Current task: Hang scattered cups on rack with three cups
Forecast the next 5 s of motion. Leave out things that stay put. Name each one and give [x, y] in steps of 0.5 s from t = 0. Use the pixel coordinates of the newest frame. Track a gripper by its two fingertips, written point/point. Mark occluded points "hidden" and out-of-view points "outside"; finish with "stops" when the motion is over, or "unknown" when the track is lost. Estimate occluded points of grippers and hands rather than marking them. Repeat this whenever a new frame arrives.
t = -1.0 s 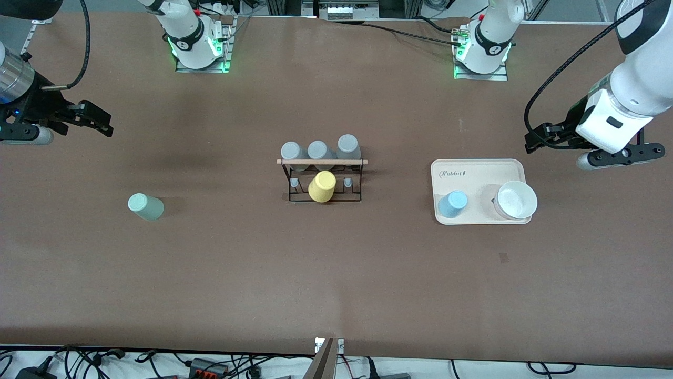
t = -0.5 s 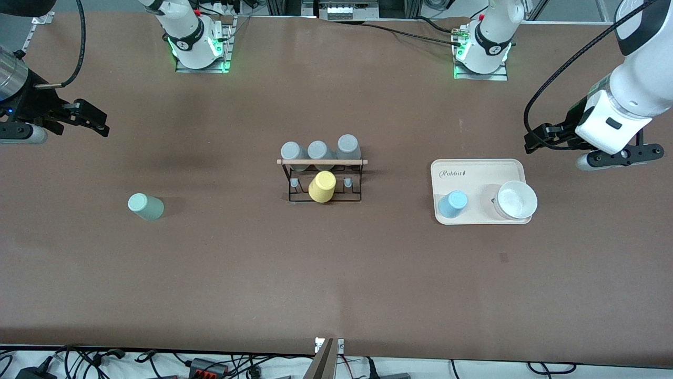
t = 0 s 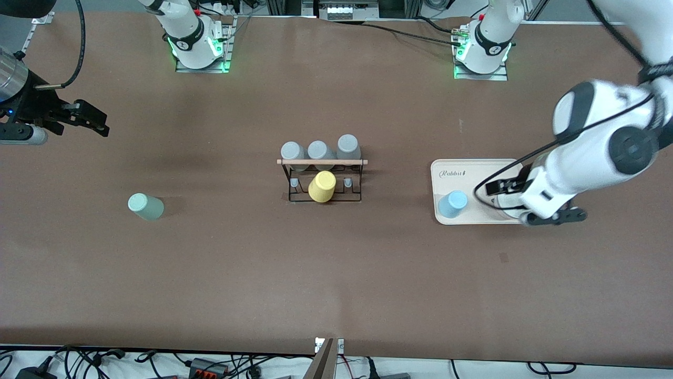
pale green cup: [146, 206] [146, 206] [146, 206] [146, 206] [146, 206] [146, 206] [147, 207] [154, 211] [180, 205] [222, 198] [264, 192]
light blue cup: [453, 204] [453, 204] [453, 204] [453, 204] [444, 201] [399, 189] [360, 176] [351, 180] [349, 182] stops
robot's left gripper: [488, 192]/[521, 189] [451, 207]/[481, 207] [446, 206]/[474, 206] [442, 204]/[461, 205] [437, 204]/[456, 203] [397, 197]/[413, 185] [356, 183]/[371, 170] [348, 186]/[365, 174] [351, 194]/[374, 180] [458, 210]/[489, 196] [497, 170]/[537, 162]
robot's right gripper: [63, 132]/[105, 133] [73, 141]/[113, 143] [84, 157]/[122, 158] [99, 190]/[132, 189] [116, 209]/[145, 207] [124, 206]/[153, 204] [130, 206]/[149, 204] [133, 210]/[154, 208] [162, 200]/[184, 200] [216, 186]/[239, 188] [263, 176]/[285, 180]

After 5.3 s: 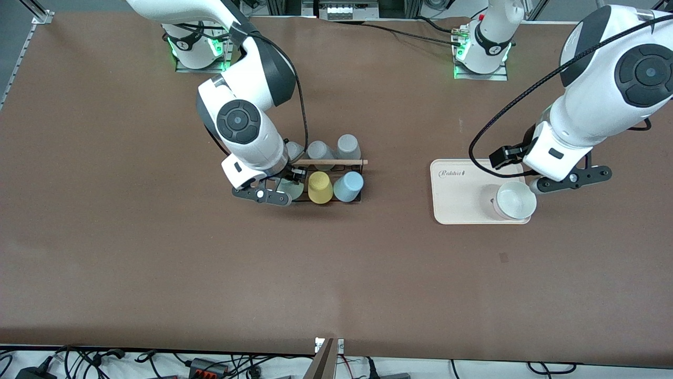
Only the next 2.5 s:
robot's left gripper: [496, 165]/[535, 157] [510, 165]/[549, 159] [533, 156]/[573, 154] [530, 153]/[570, 152] [532, 151]/[572, 150] [536, 152]/[578, 150]
robot's right gripper: [275, 176]/[296, 180] [280, 179]/[300, 183] [282, 184]/[303, 188] [252, 194]/[286, 197] [113, 200]/[151, 204] [60, 170]/[101, 174]

